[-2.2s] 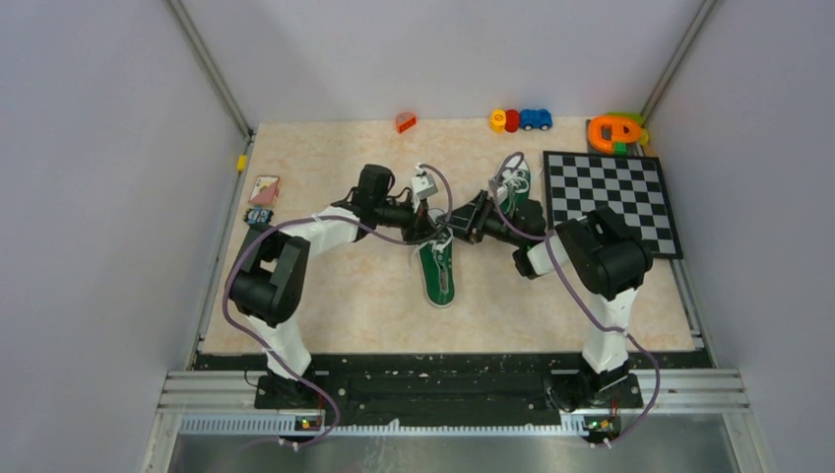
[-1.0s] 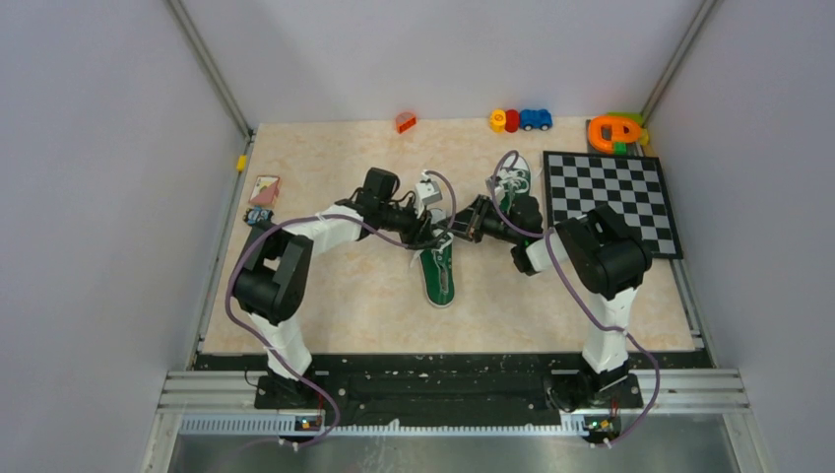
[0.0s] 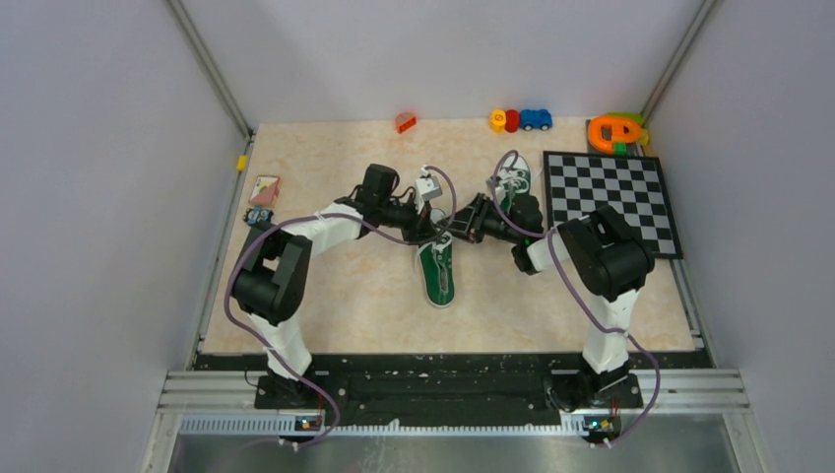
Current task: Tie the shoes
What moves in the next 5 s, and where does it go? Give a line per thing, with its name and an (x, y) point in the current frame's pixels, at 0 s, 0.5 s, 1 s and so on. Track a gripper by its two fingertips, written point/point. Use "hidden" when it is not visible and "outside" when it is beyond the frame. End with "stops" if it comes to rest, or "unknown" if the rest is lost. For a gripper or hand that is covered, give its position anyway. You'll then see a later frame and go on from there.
robot's left gripper: (442, 238)/(442, 238) (442, 238)/(442, 238) (440, 240)/(440, 240) (438, 242)/(438, 242) (438, 237)/(439, 241) (434, 231)/(437, 239) (406, 212)/(423, 226) (374, 198)/(388, 192) (410, 215)/(418, 208) (421, 232)/(429, 224) (428, 222)/(435, 216)

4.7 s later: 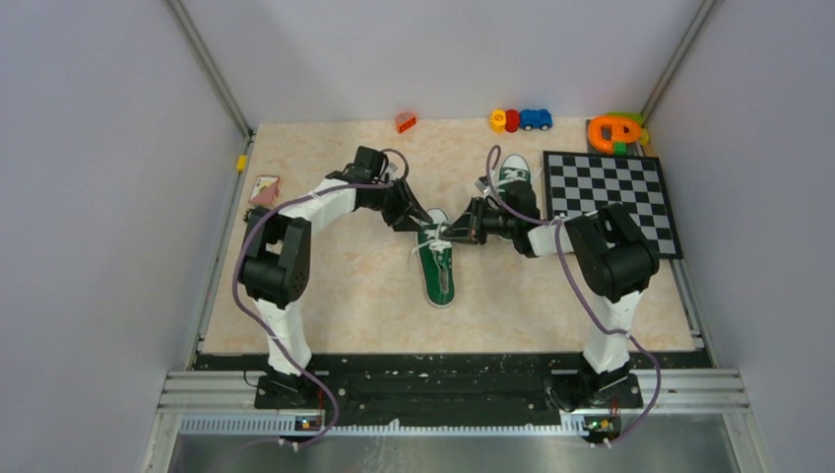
robot's left gripper: (423, 227)/(431, 220) (433, 225)/(439, 220) (439, 228)/(443, 226) (437, 225)/(437, 225) (434, 217)/(434, 217) (433, 219)/(433, 219) (436, 225)/(436, 225) (441, 235)/(441, 235) stops
robot's right gripper: (441, 236)/(441, 236) (441, 233)/(441, 233) (440, 232)/(440, 232) (442, 229)/(442, 229) (442, 227)/(442, 227) (442, 226)/(442, 226) (441, 223)/(441, 223) (441, 223)/(441, 223) (441, 222)/(441, 222) (441, 217)/(446, 223) (452, 217)/(462, 224)

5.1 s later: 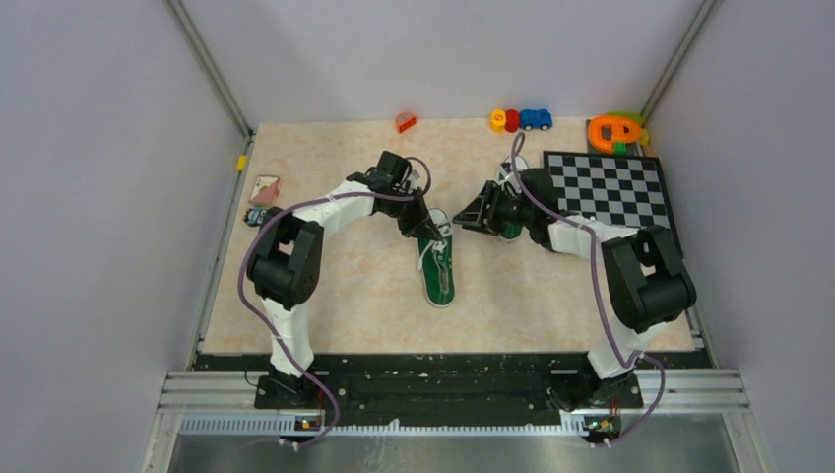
robot's right gripper: (455, 219)/(462, 225) (449, 233)/(452, 235) (445, 241)/(447, 242) (442, 239)/(442, 239) (443, 236)/(443, 236) (444, 238)/(449, 240) (443, 238)/(448, 240) stops

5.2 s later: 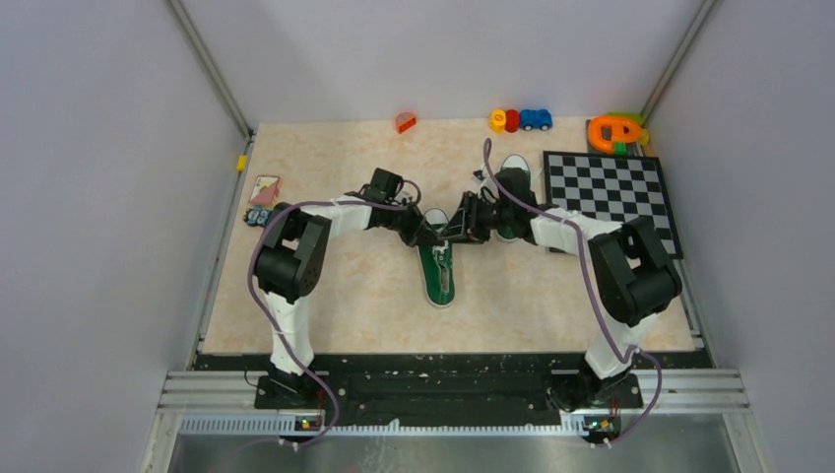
robot's left gripper: (448, 242)/(448, 242) (449, 242)/(449, 242) (449, 243)/(449, 243) (449, 244)/(449, 244) (449, 245)/(449, 245) (449, 243)/(449, 243) (448, 242)/(448, 242) (439, 235)/(440, 233) (436, 216)/(439, 213) (447, 203)/(454, 198) (451, 219)/(458, 215)
robot's right gripper: (440, 237)/(446, 240) (445, 239)/(457, 245) (464, 251)/(467, 251) (450, 256)/(454, 256) (447, 251)/(452, 251) stops

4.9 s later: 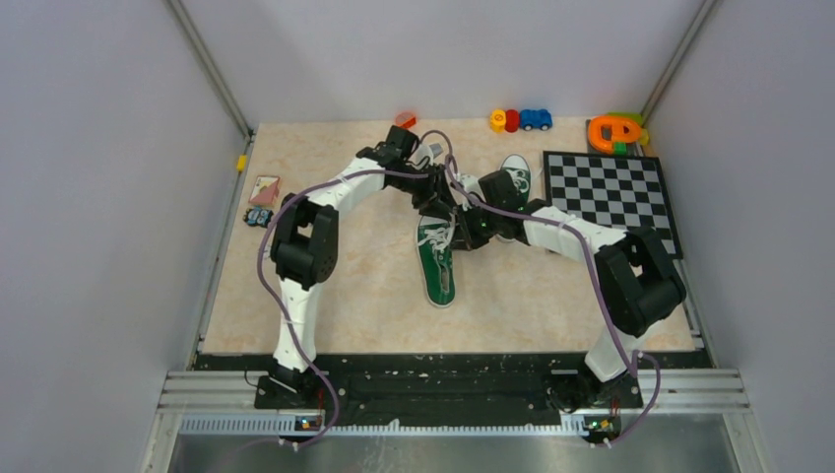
robot's left gripper: (452, 216)/(459, 212) (449, 225)/(456, 221) (451, 225)/(451, 225) (437, 220)/(437, 220) (435, 227)/(436, 226) (434, 230)/(437, 229) (424, 225)/(435, 221) (410, 236)/(428, 236) (423, 227)/(436, 246) (431, 230)/(438, 253) (439, 232)/(442, 250)

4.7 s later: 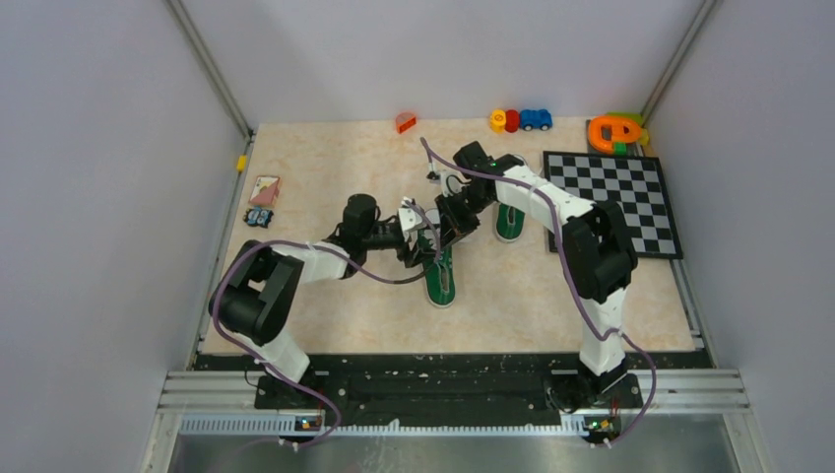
robot's left gripper: (434, 228)/(440, 252) (443, 237)/(445, 255) (443, 249)/(443, 250) (444, 250)/(444, 250) (444, 246)/(444, 251) (444, 247)/(444, 249) (440, 245)/(440, 246) (439, 245)/(439, 245) (439, 246)/(439, 246) (439, 246)/(439, 246) (441, 240)/(441, 240)
robot's right gripper: (441, 248)/(441, 248) (440, 248)/(440, 248) (443, 249)/(443, 249) (446, 250)/(446, 250) (447, 251)/(447, 251) (448, 251)/(448, 251) (448, 253)/(448, 253) (449, 255)/(451, 254) (455, 243)/(460, 242) (459, 240)/(464, 242) (462, 234)/(467, 236)

